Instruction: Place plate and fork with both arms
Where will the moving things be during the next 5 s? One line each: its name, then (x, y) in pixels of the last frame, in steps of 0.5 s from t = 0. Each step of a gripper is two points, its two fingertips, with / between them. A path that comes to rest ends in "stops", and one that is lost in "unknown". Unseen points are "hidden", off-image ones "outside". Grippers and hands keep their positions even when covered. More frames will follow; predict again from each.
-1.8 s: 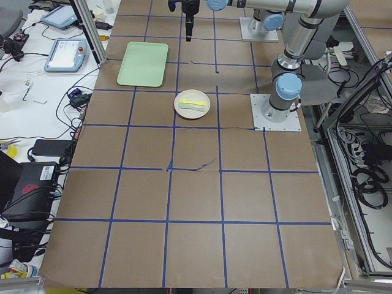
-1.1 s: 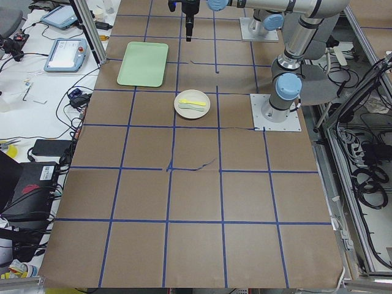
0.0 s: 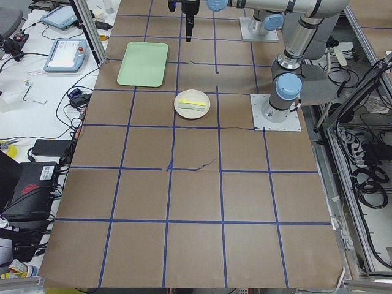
cream round plate: (192, 104) (192, 104) (192, 104) (192, 104) (192, 104) (192, 104) (186, 99) (177, 92) (167, 84) (155, 74) (144, 64)
yellow plastic fork: (192, 102) (192, 102) (192, 102) (192, 102) (192, 102) (192, 102) (186, 97) (177, 90) (170, 85) hidden hidden
pale green spoon: (191, 107) (191, 107) (191, 107) (191, 107) (191, 107) (191, 107) (185, 102) (176, 95) (170, 90) hidden hidden
robot's left gripper: (189, 42)/(189, 31) (189, 43)/(189, 31) (186, 55)/(186, 43) (187, 102)/(186, 88) (191, 117)/(190, 106) (192, 122)/(191, 113) (191, 119)/(191, 118) (184, 112)/(184, 111) (163, 94)/(163, 93) (143, 75)/(143, 74) (140, 72)/(140, 71)

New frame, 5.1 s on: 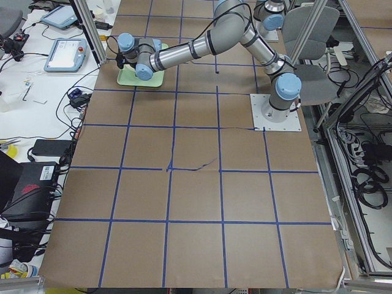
robot's left gripper: (141, 73)/(141, 72) (144, 78)/(144, 73) (153, 69)/(153, 56) (173, 50)/(173, 38) (191, 46)/(191, 34) stops
robot's right gripper: outside outside outside outside outside (188, 0)/outside (167, 25)/(167, 15) (149, 49)/(149, 40) (147, 61)/(146, 54) (148, 64)/(148, 59) (149, 66)/(148, 62)

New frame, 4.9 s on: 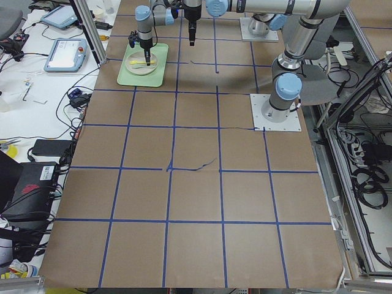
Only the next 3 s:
yellow plastic fork: (142, 62) (142, 61) (142, 59) (145, 56) (148, 52) (149, 49) (149, 49)
robot's right gripper: (148, 66)/(148, 61) (149, 65)/(149, 63) (147, 56)/(147, 53) (152, 44)/(152, 41) (154, 49)/(155, 47) (156, 46)/(156, 39) (165, 15)/(166, 7)

